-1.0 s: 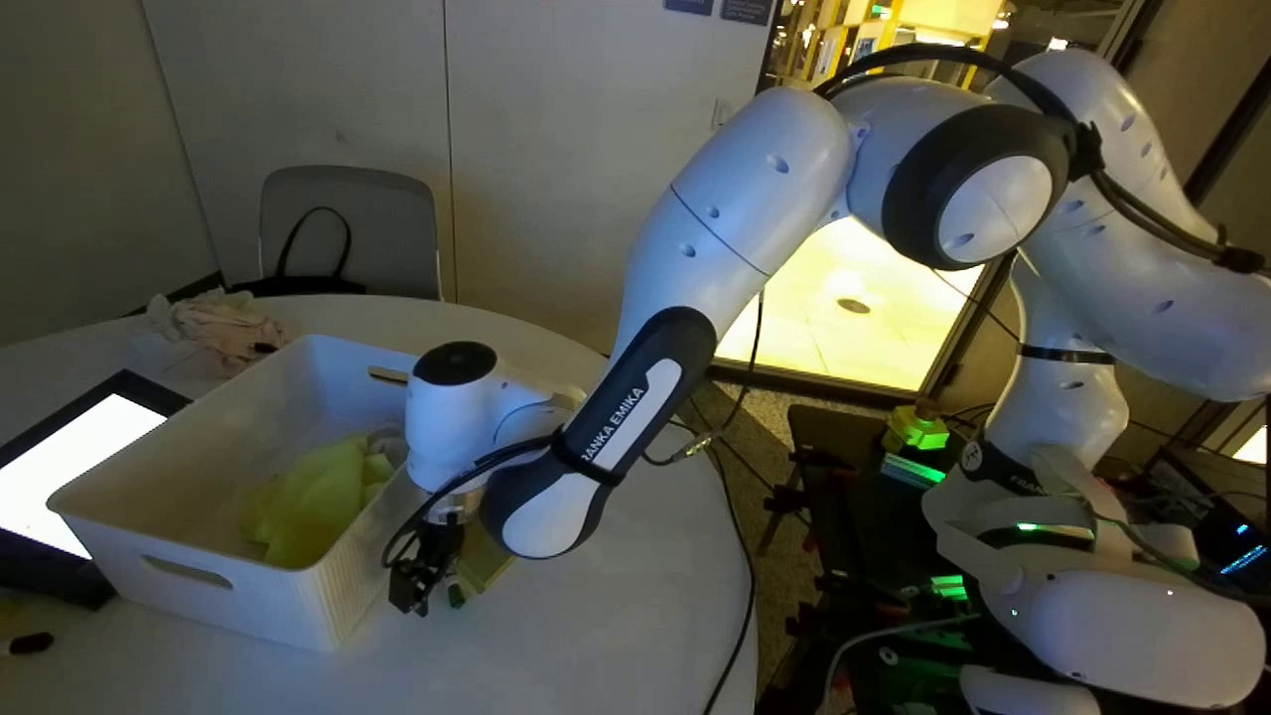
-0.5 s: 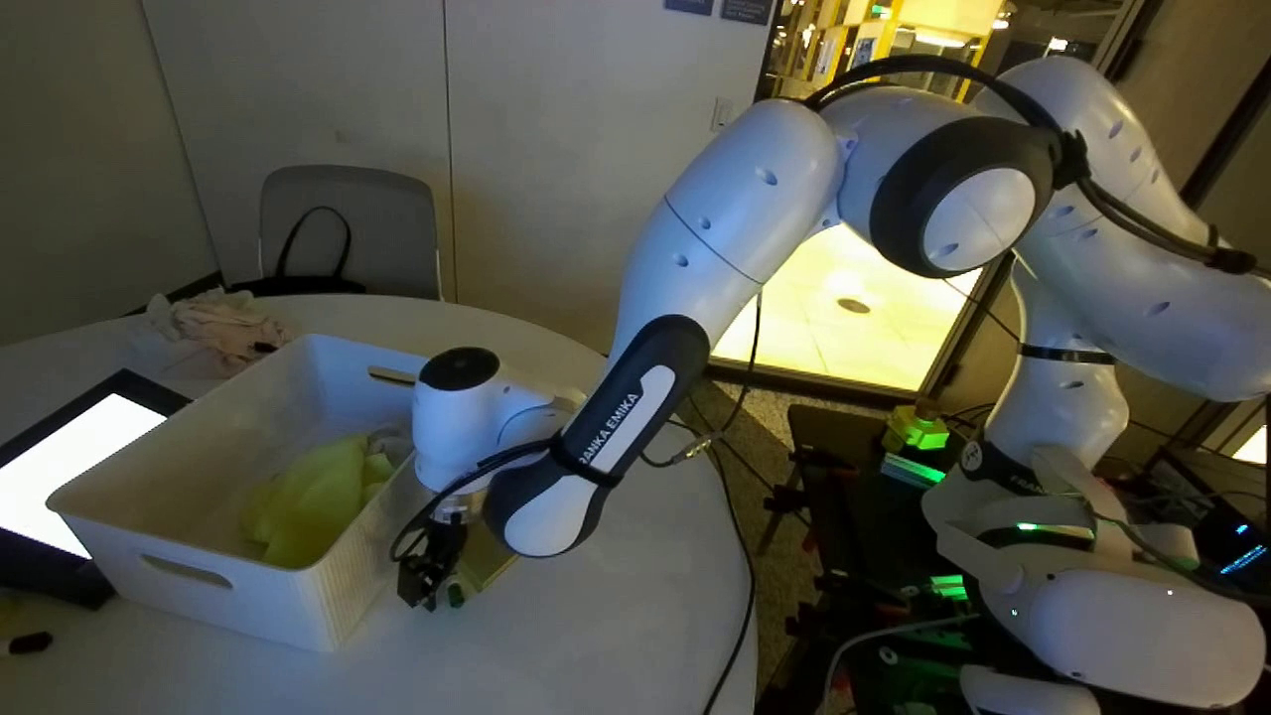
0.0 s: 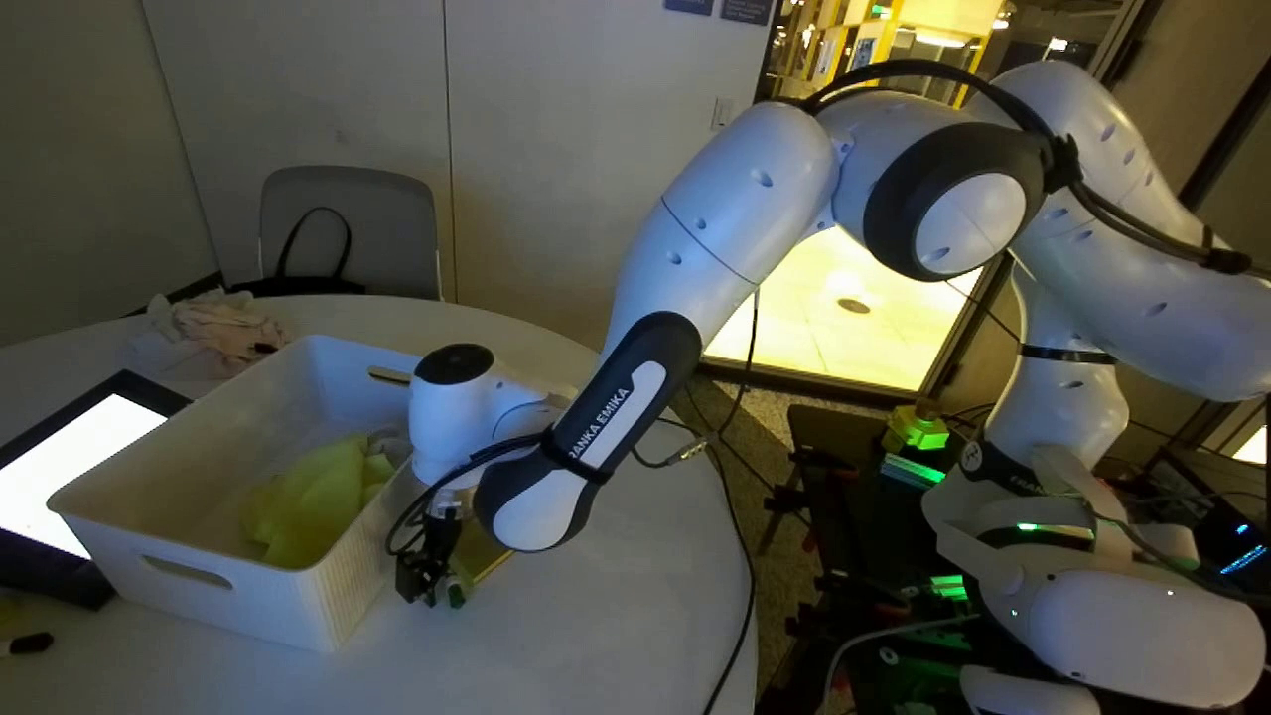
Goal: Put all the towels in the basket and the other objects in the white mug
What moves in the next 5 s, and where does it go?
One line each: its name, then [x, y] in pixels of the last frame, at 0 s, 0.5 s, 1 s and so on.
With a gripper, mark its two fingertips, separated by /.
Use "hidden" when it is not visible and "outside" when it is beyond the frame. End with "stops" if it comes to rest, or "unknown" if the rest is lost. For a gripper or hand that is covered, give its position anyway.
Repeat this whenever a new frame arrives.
marker with green cap: [445, 574] [446, 574] [459, 576] [508, 557] [557, 537] [601, 514] [626, 481] [622, 449] [597, 422] [567, 404] [545, 399]
gripper: [482, 559]/[431, 599] [463, 569]/[441, 585] [473, 573]/[462, 583] [516, 558]/[506, 569] [569, 542]/[561, 552] [613, 513]/[606, 523] [641, 479]/[633, 488] [634, 448]/[625, 455] [607, 420]/[596, 426] [578, 406]/[567, 411] [559, 409]/[547, 413]

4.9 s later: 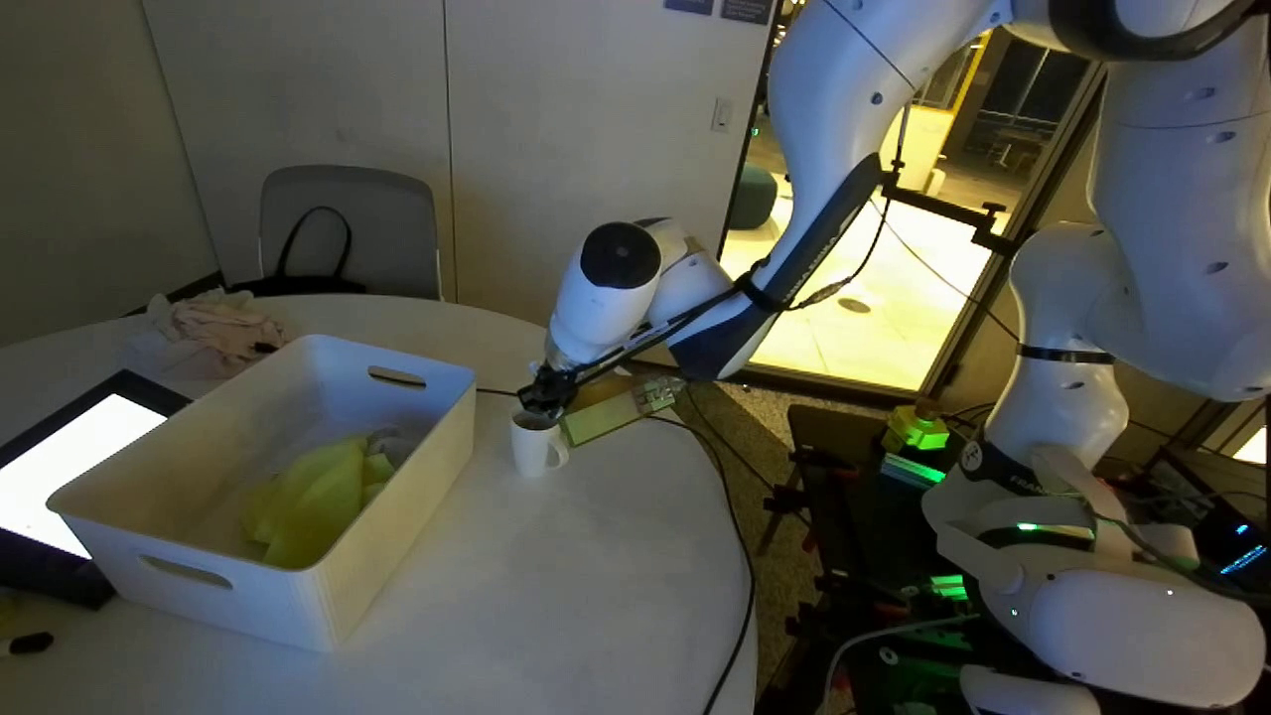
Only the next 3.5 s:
gripper: [560, 409]/[549, 413] [547, 402]/[536, 405] [540, 401]/[529, 404] [541, 396]/[530, 399] [537, 403]/[525, 406] [532, 400]/[521, 403] [555, 386]/[518, 395] [569, 349]/[513, 371]

